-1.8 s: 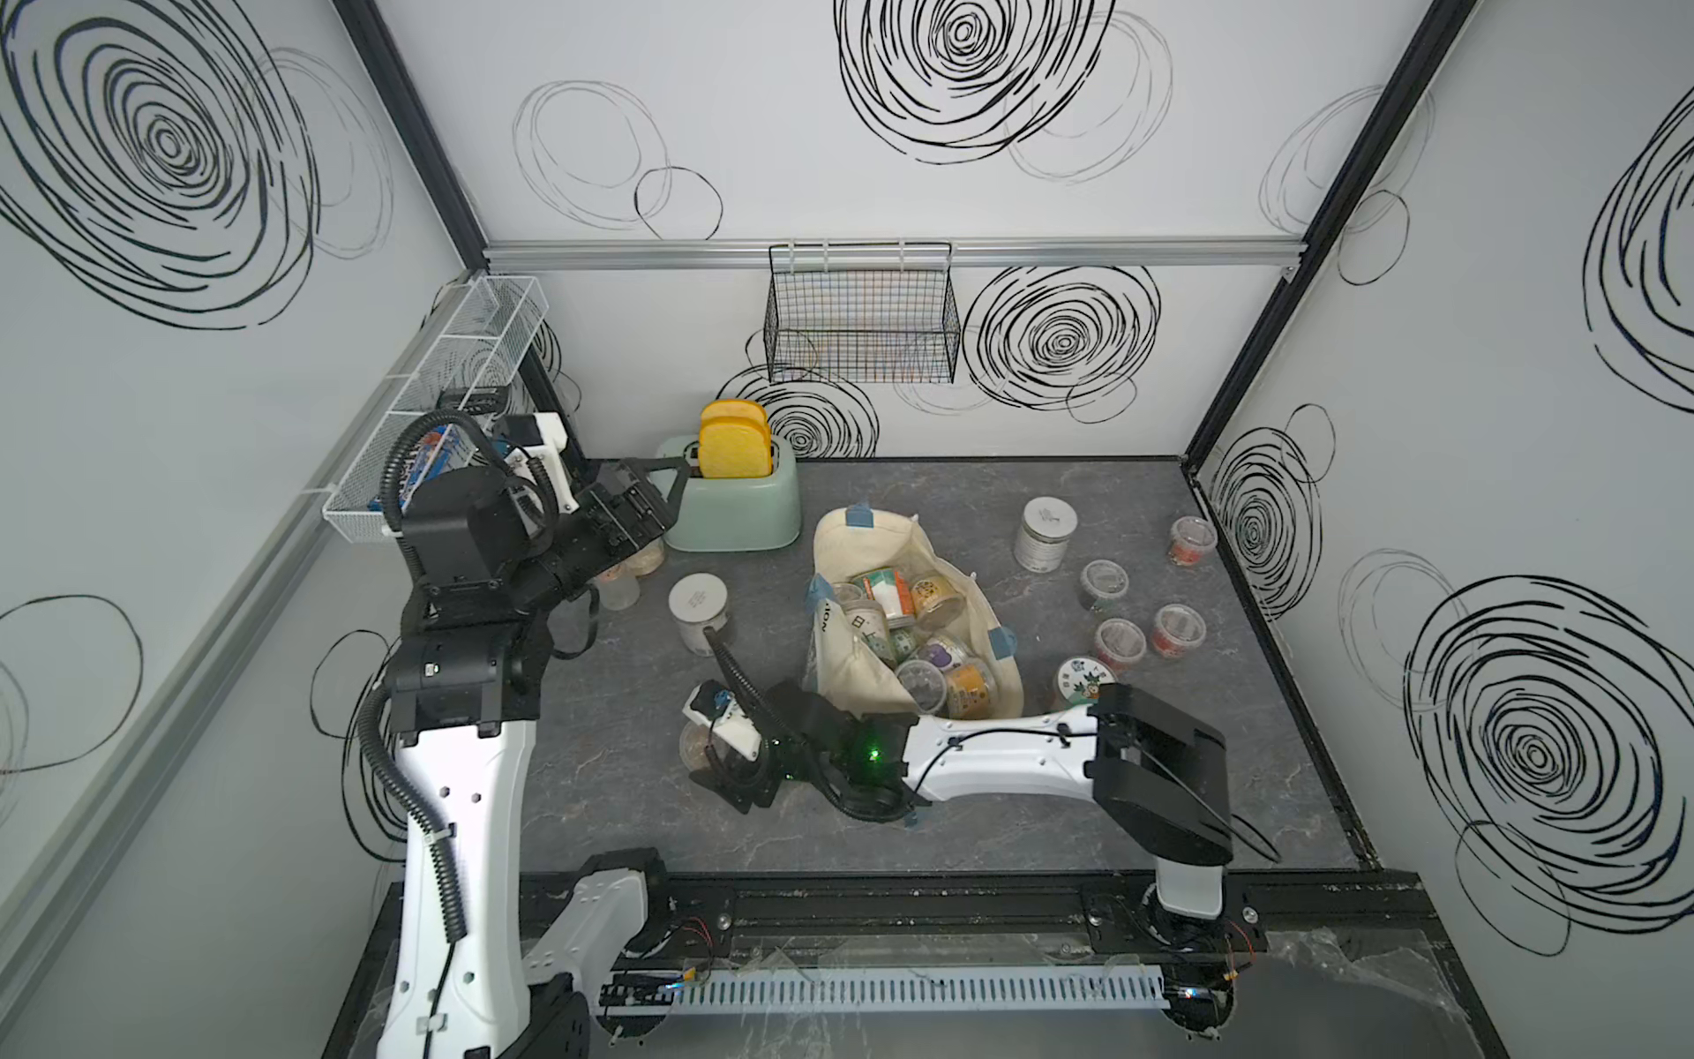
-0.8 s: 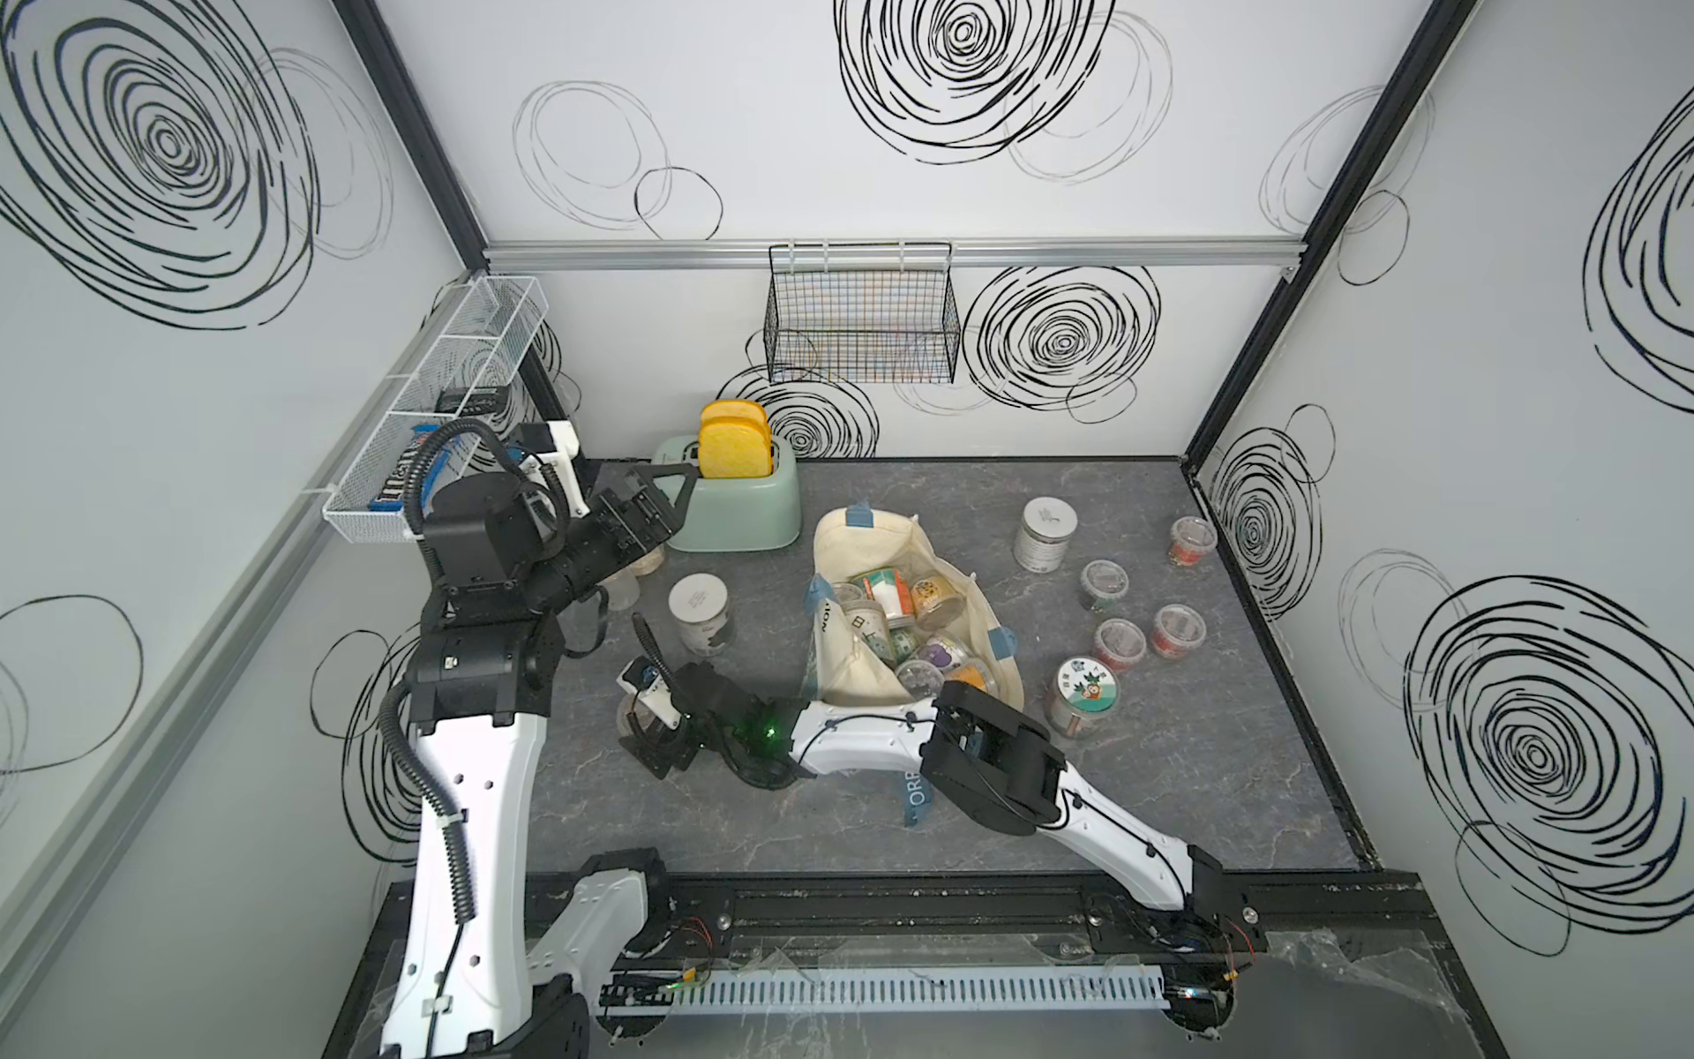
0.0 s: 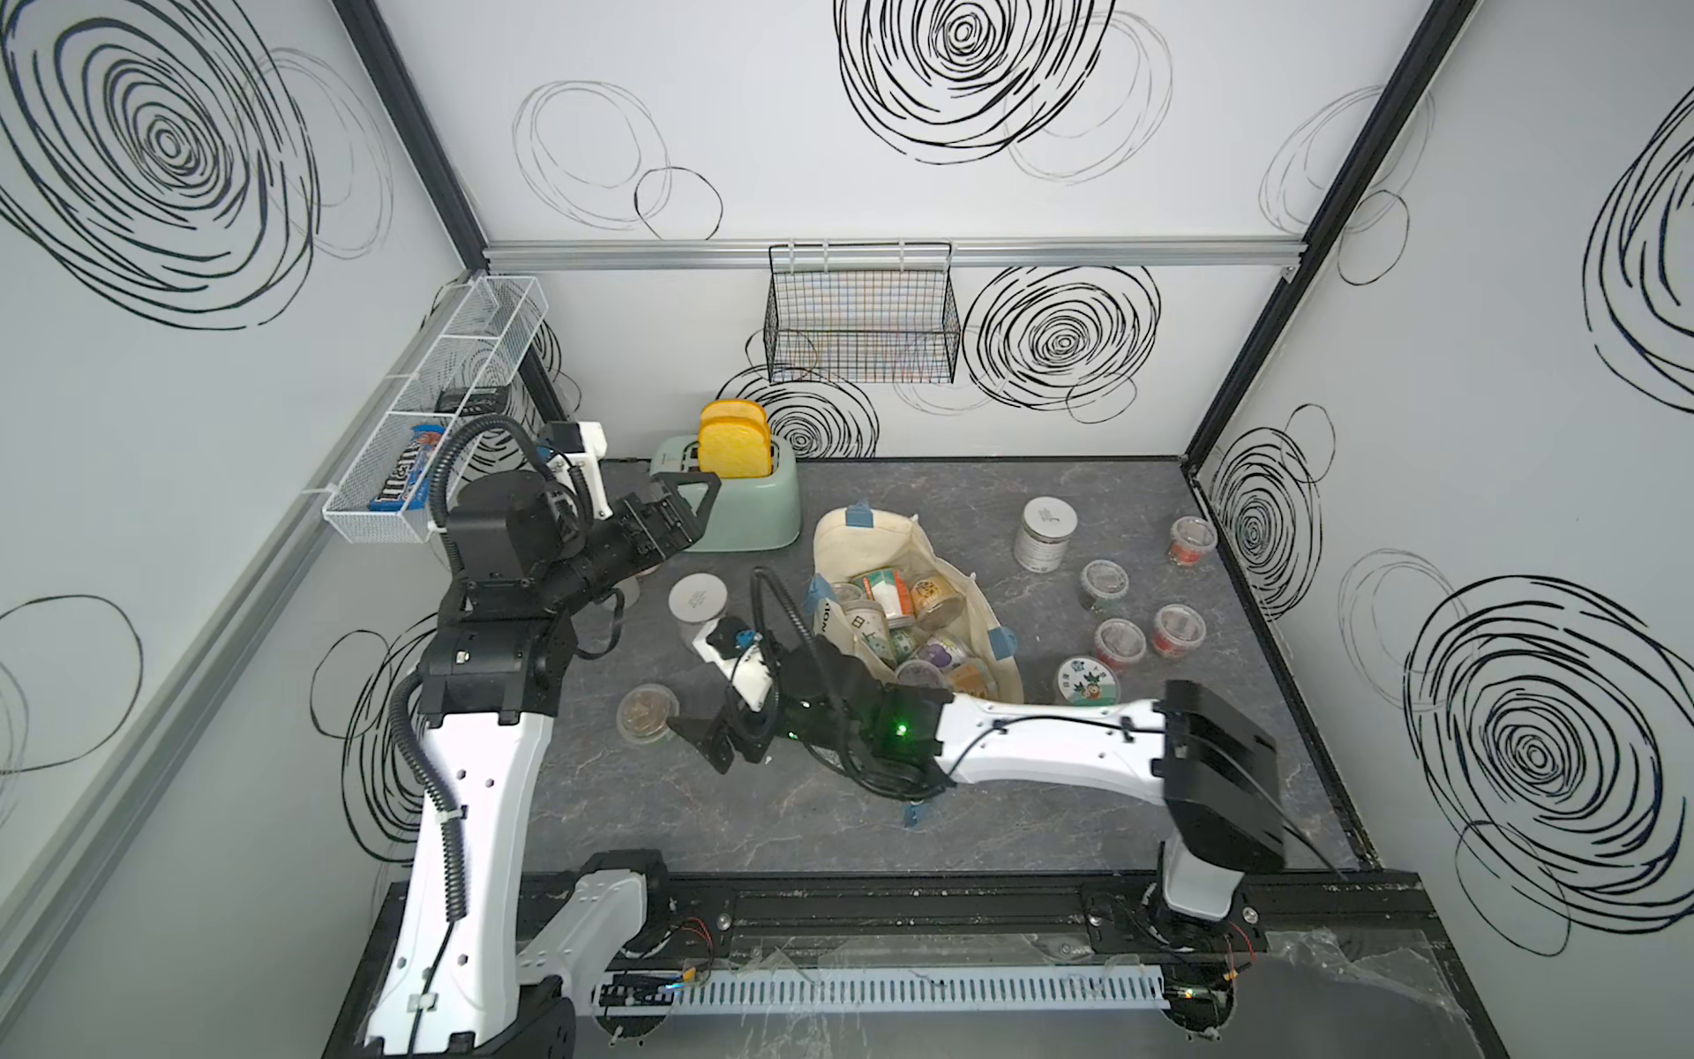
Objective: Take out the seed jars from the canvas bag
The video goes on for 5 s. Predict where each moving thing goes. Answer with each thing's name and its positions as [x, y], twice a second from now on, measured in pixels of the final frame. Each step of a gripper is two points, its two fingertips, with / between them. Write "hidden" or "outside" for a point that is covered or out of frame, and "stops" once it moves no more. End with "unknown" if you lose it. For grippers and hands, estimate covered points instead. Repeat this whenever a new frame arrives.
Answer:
small clear jar of dark seeds: [918, 686] [918, 686] [918, 686] [918, 686] [914, 675] [906, 655] [900, 626] [900, 633] [901, 650] [903, 663] [903, 671]
tall seed jar with colourful lid: [868, 627] [868, 627] [868, 627] [868, 627] hidden hidden [871, 584] [879, 579] [883, 587] stops
seed jar with orange label: [966, 688] hidden [966, 688] [966, 688] [964, 683] [958, 673] [945, 661] [944, 665] [945, 679] stops
robot's left gripper: [674, 506]/[718, 486] [768, 596]/[824, 592] [817, 671]/[882, 682] [852, 673]/[901, 683] [848, 661]/[908, 672] [866, 646]/[870, 646] [855, 590]/[859, 590] [860, 617]/[864, 617] [864, 632]/[867, 633] [868, 649]/[871, 651] [858, 662]/[861, 663]
robot's right gripper: [669, 720]/[716, 653] [883, 678]/[932, 634] [1001, 618]/[1049, 620] [987, 625]/[1027, 625] [974, 618]/[1019, 615] [974, 615]/[991, 614] [967, 607]/[975, 607] [968, 608]/[1006, 608] [921, 627]/[964, 615] [881, 658]/[939, 637] [873, 678]/[935, 657]

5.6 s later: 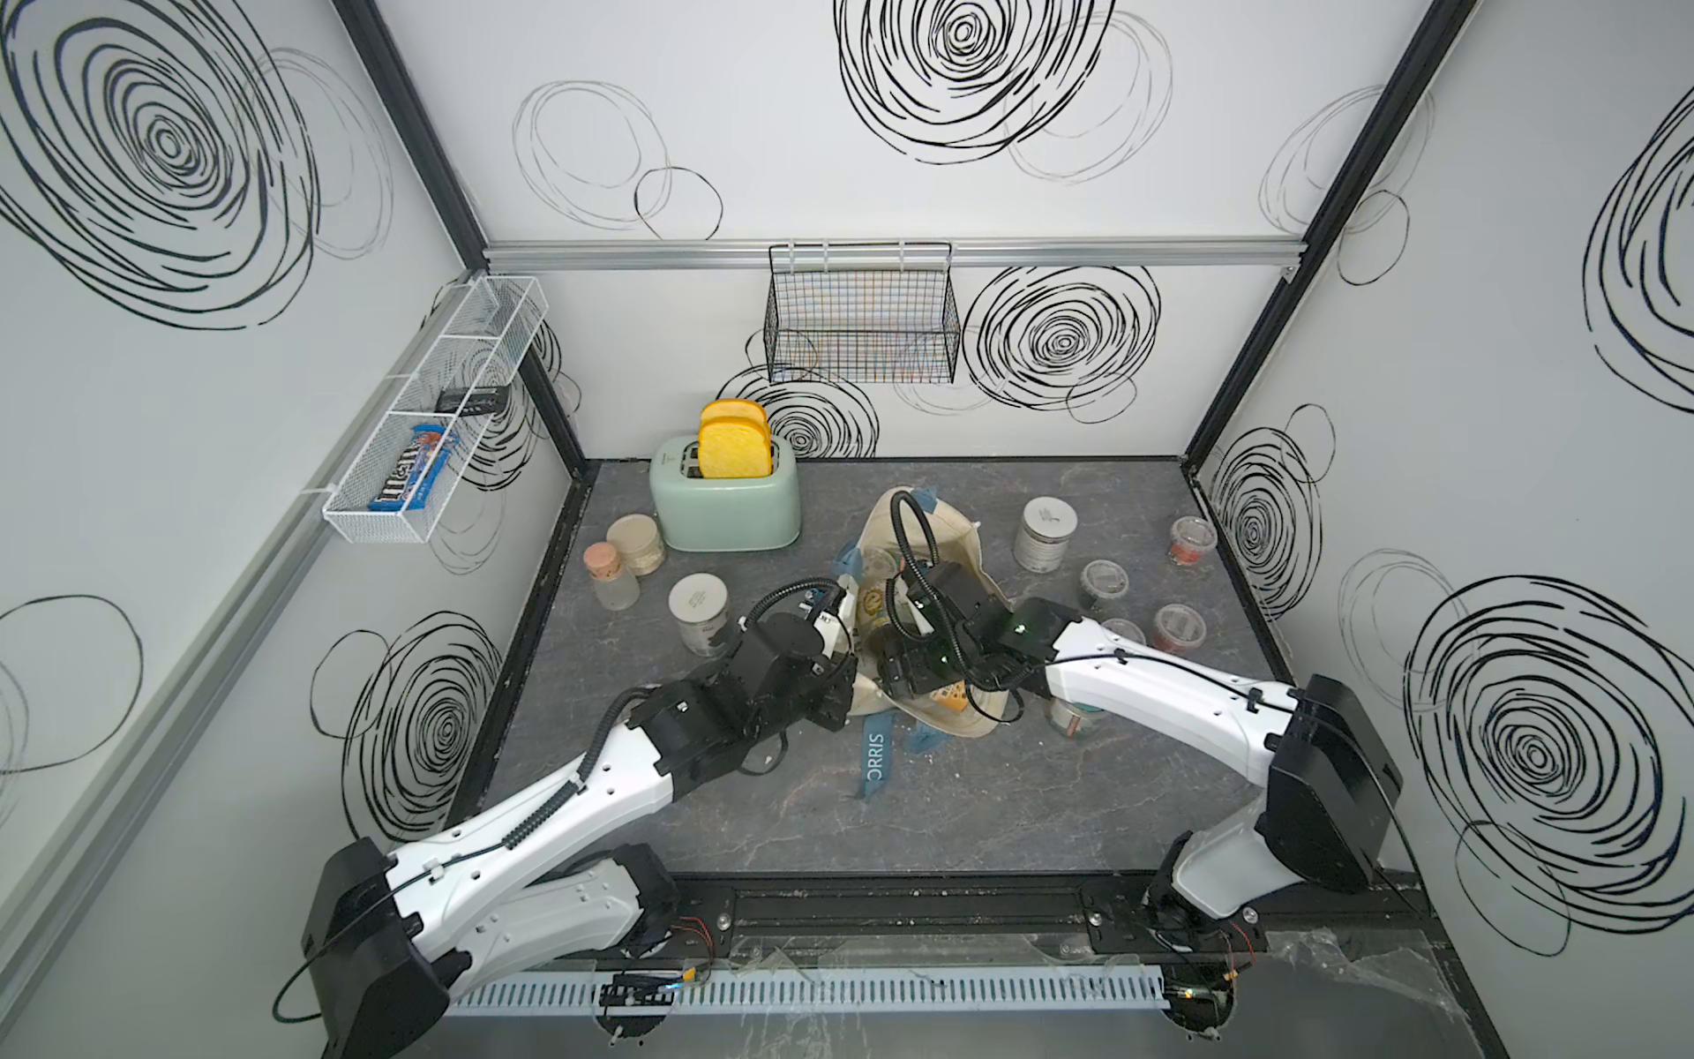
small clear jar of dark seeds: [903, 672] [905, 672] hidden hidden hidden [945, 634] [1030, 592] [1056, 599] [1061, 614] stops
robot's right gripper: [880, 669]/[937, 652] [881, 655]/[932, 639] [878, 658]/[935, 638] [873, 675]/[931, 654] [876, 670]/[923, 653] [901, 635]/[947, 621] [1014, 577]/[1060, 579] [1036, 592]/[1080, 599] [1037, 612]/[1087, 617] [1037, 575]/[1098, 583] [940, 582]/[992, 574]

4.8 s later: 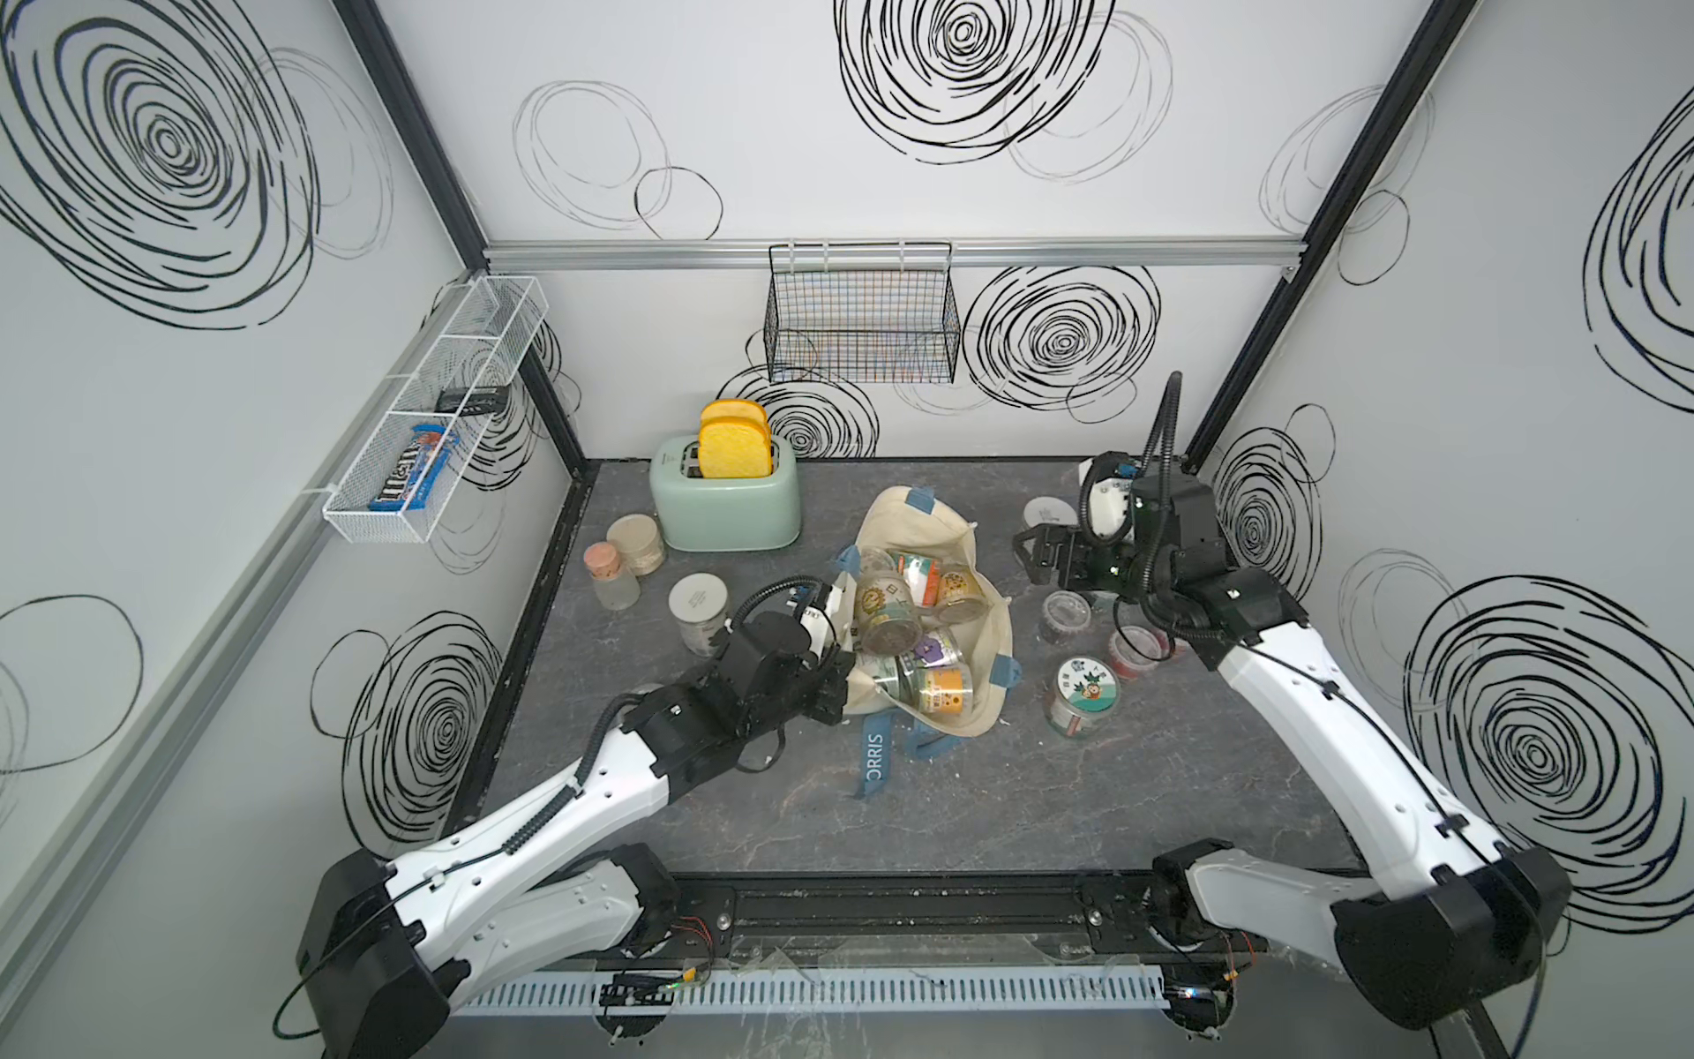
robot's left gripper: [856, 657]/[859, 658] [861, 666]/[864, 667] [859, 664]/[863, 665] [858, 663]/[862, 664] [859, 663]/[862, 664] [860, 664]/[863, 665] [862, 663]/[865, 665] [863, 665]/[866, 666] [864, 665]/[867, 666] [836, 629]/[892, 646] [863, 612]/[909, 631]
robot's right gripper: [1014, 542]/[1074, 543] [889, 622]/[940, 618] [853, 628]/[902, 629] [843, 627]/[891, 632] [840, 624]/[883, 642] [878, 589]/[914, 605] [858, 619]/[897, 645] [842, 610]/[880, 645] [858, 608]/[889, 634] [907, 601]/[944, 593] [902, 651]/[936, 607]

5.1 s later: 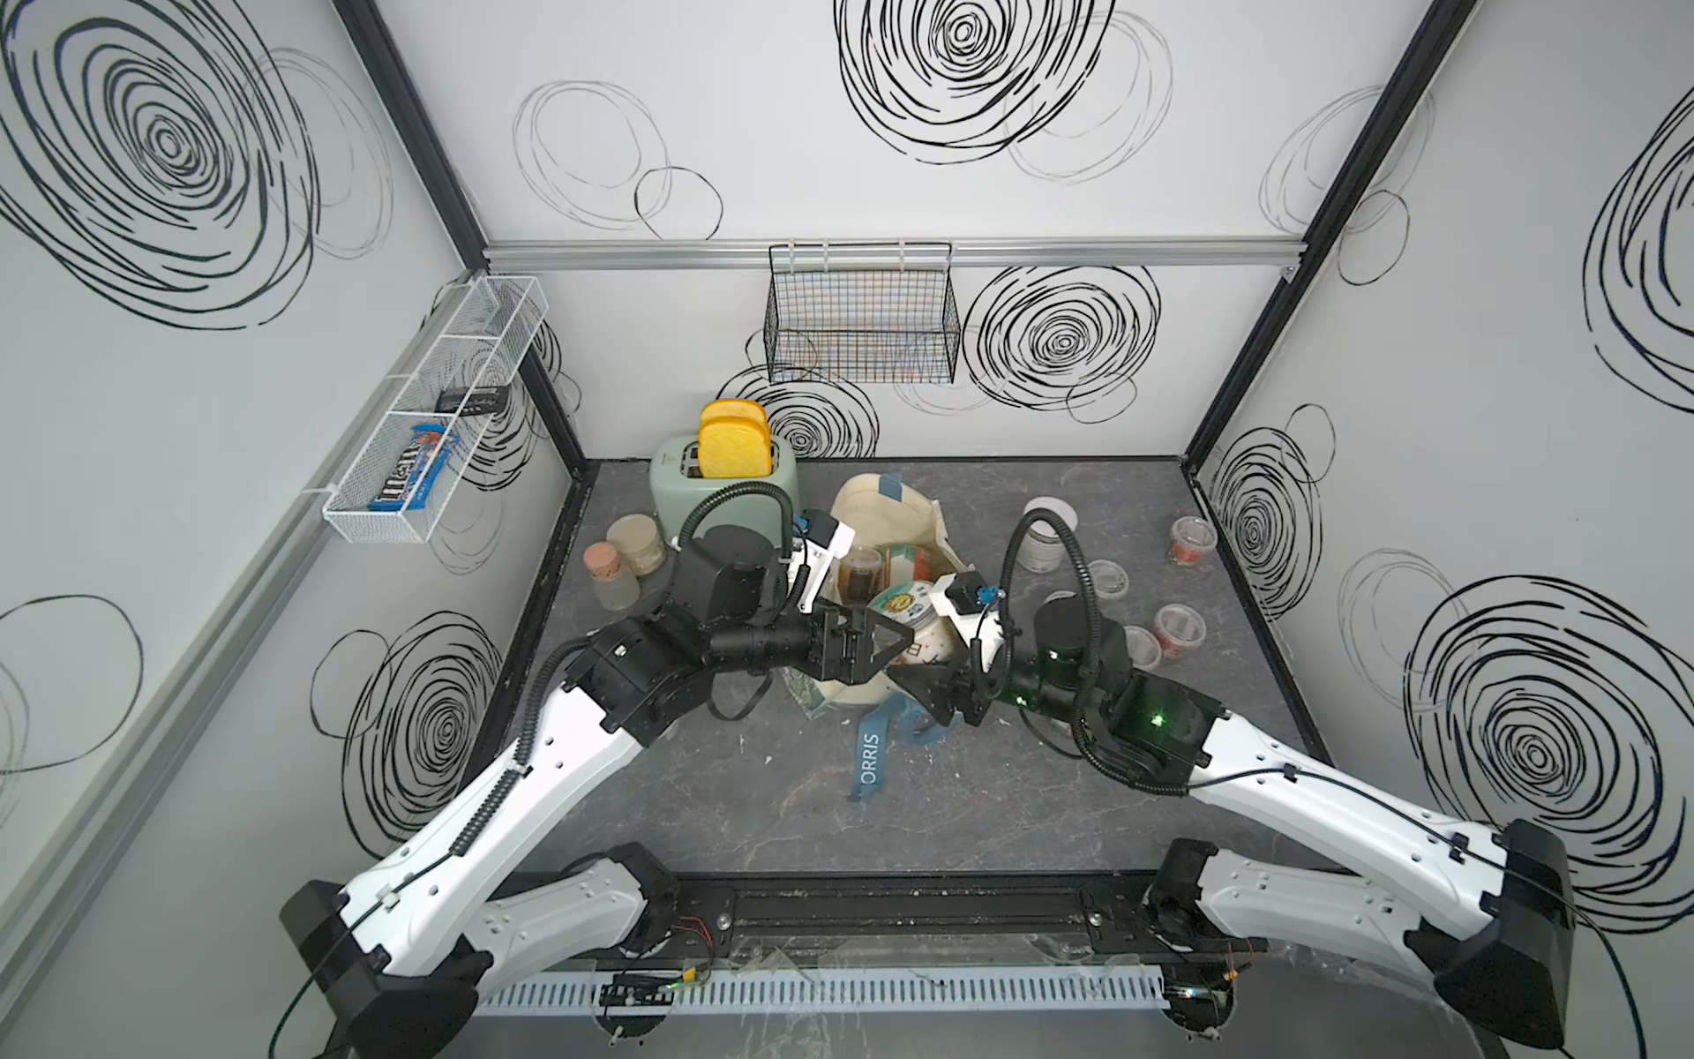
tall seed jar with colourful lid: [911, 622] [895, 650] [892, 663] [865, 661] [783, 670] [729, 674] stops
robot's left gripper: [866, 619]/[911, 638] [869, 635]/[912, 653] [882, 648]/[916, 663] [851, 630]/[891, 641] [721, 640]/[775, 630] [701, 647]/[755, 631] [702, 650]/[754, 631] [693, 656]/[752, 634] [696, 620]/[757, 597] [745, 589]/[809, 579] [784, 594]/[848, 594]
robot's right gripper: [889, 671]/[922, 622] [864, 698]/[897, 639] [856, 711]/[890, 647] [858, 697]/[905, 625] [908, 688]/[959, 630] [914, 693]/[963, 636] [915, 694]/[964, 639] [918, 695]/[966, 640] [917, 697]/[966, 644] [935, 681]/[986, 641] [961, 622]/[1015, 610]

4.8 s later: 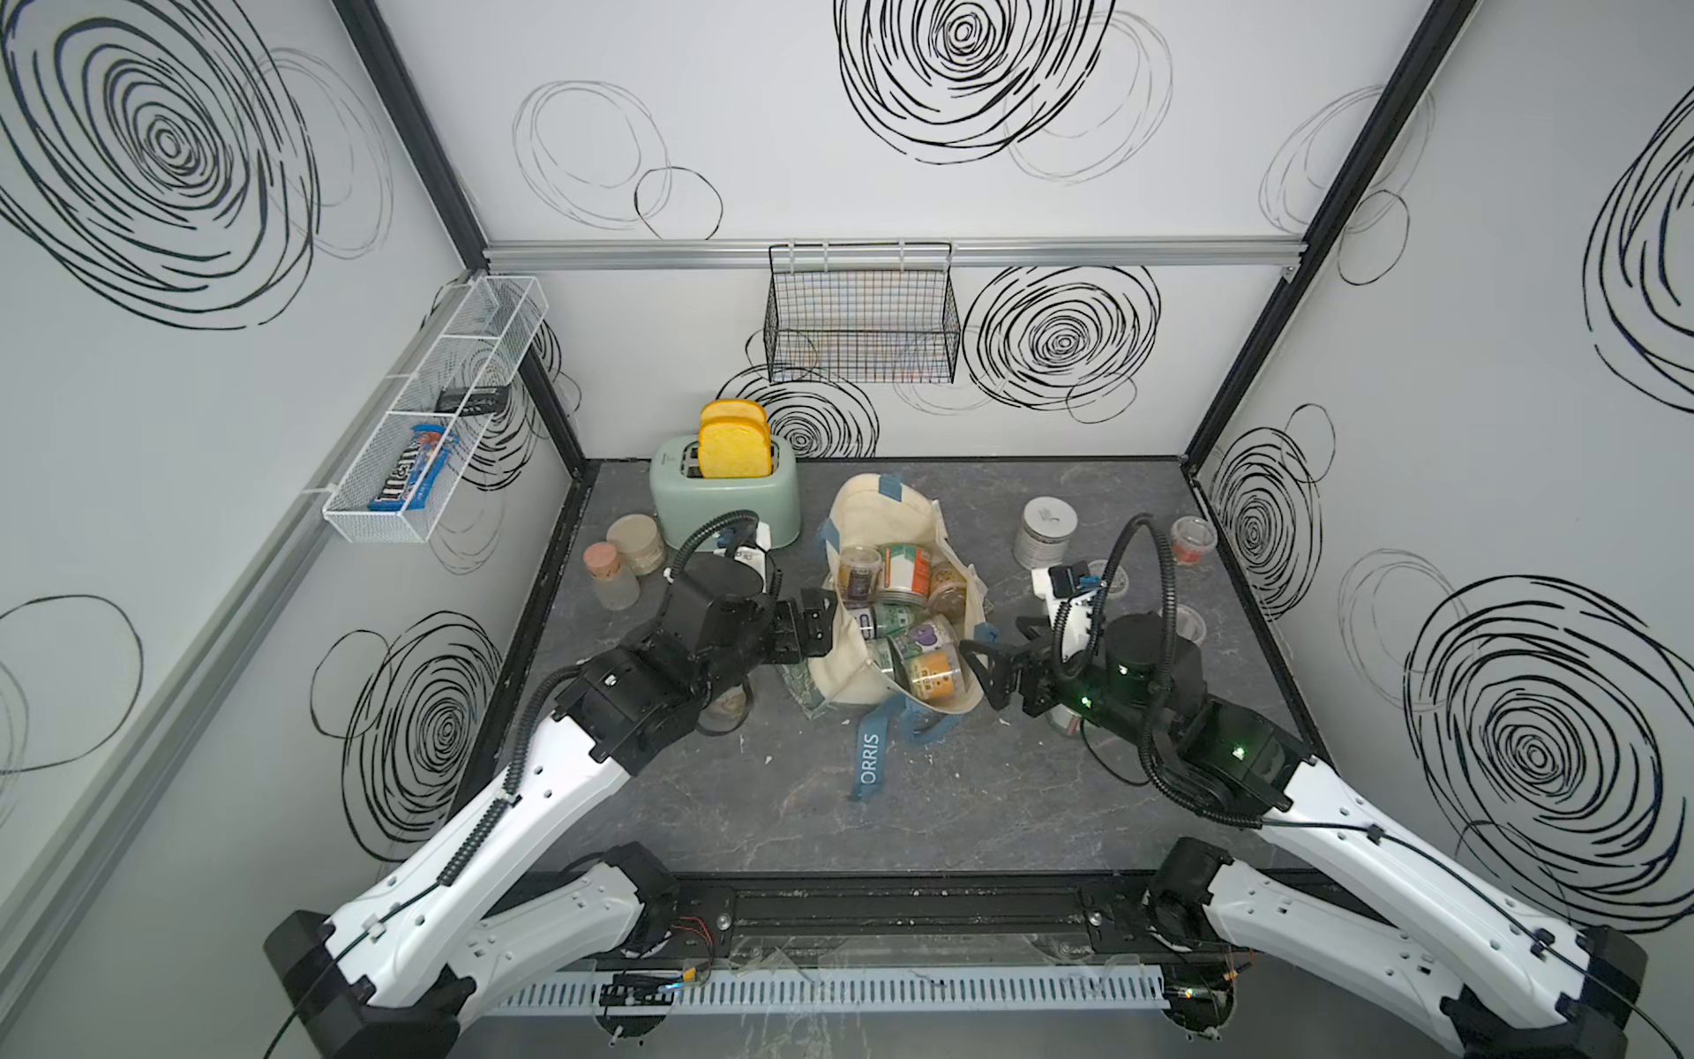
robot's left gripper: [774, 599]/[838, 596] [779, 569]/[842, 570] [809, 580]/[871, 588] [829, 632]/[886, 645] [853, 697]/[907, 716] [828, 608]/[887, 617] [880, 657]/[892, 661] [903, 695]/[905, 695] stops
robot's right gripper: [961, 644]/[1017, 623] [953, 592]/[1003, 590] [907, 600]/[951, 587] [922, 655]/[964, 655] [933, 656]/[978, 665] [912, 661]/[955, 678] [906, 643]/[945, 662] [929, 657]/[970, 683] [918, 668]/[957, 706] [907, 651]/[948, 688] [942, 642]/[978, 684]

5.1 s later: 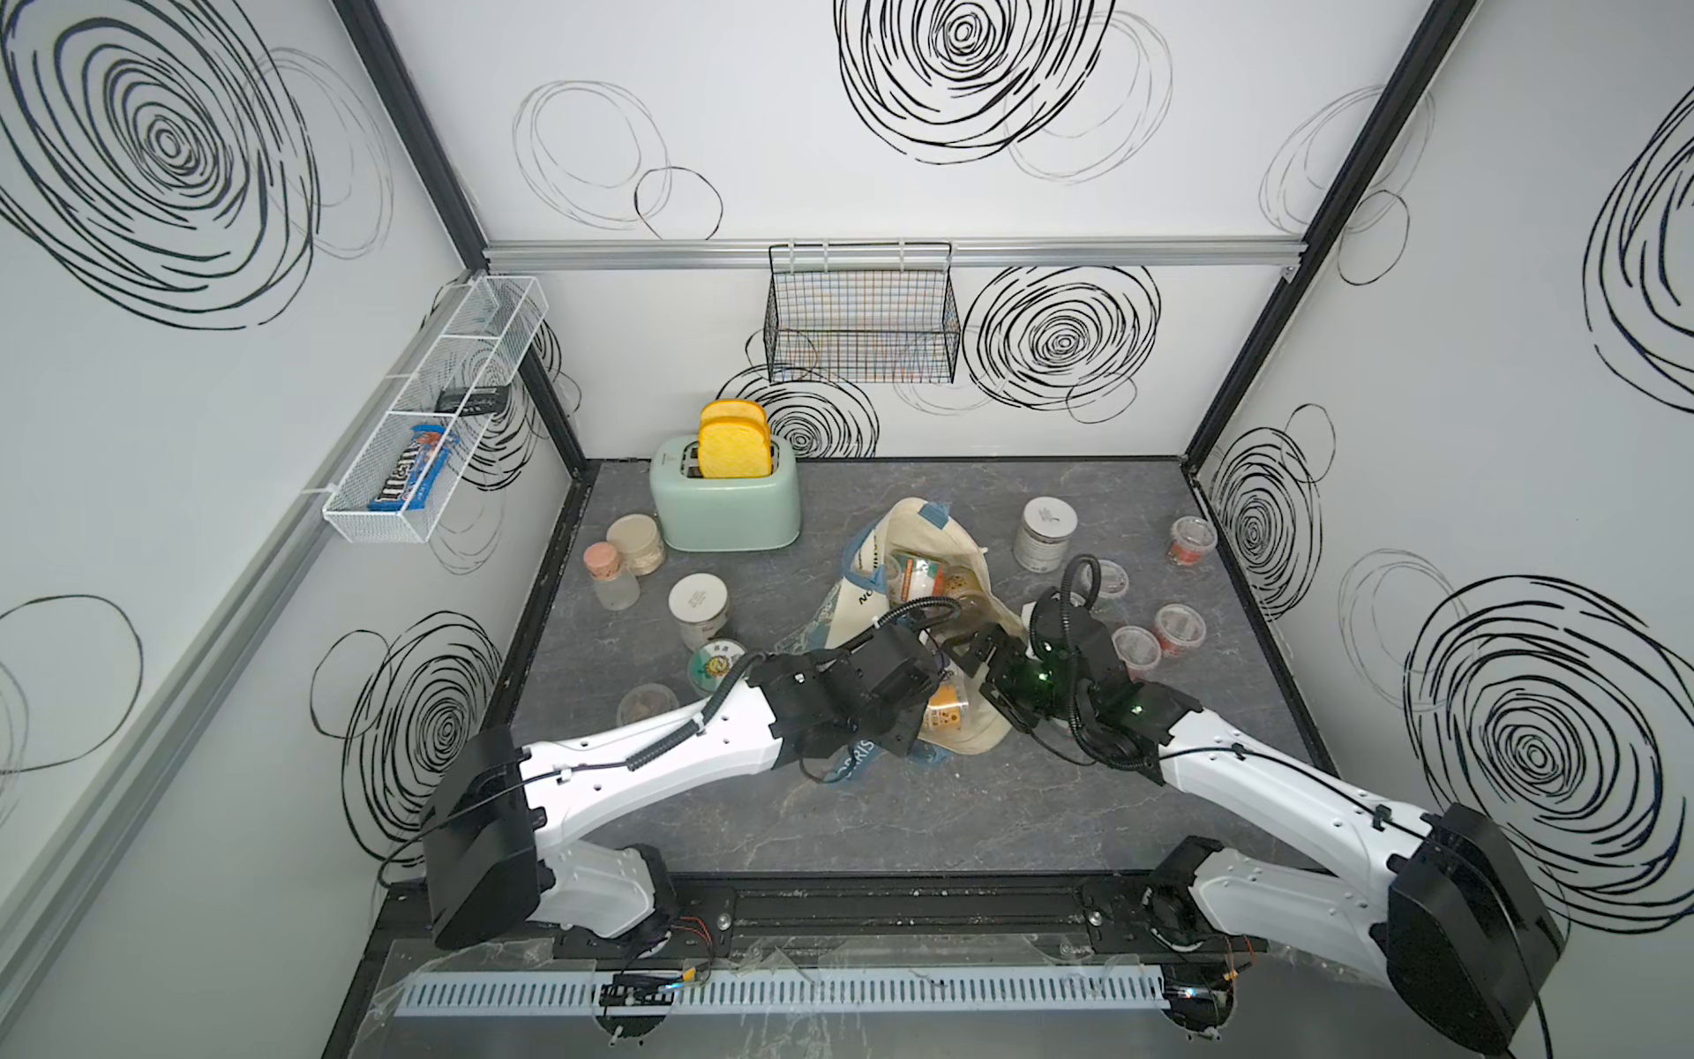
robot's right gripper: [944, 645]/[981, 688] [924, 678]/[972, 720] [917, 692]/[964, 738] [938, 655]/[972, 708] [927, 679]/[961, 734] [933, 665]/[960, 724] [921, 648]/[956, 697] [926, 678]/[969, 707] [912, 695]/[957, 709] [909, 701]/[958, 715] [893, 709]/[939, 718]

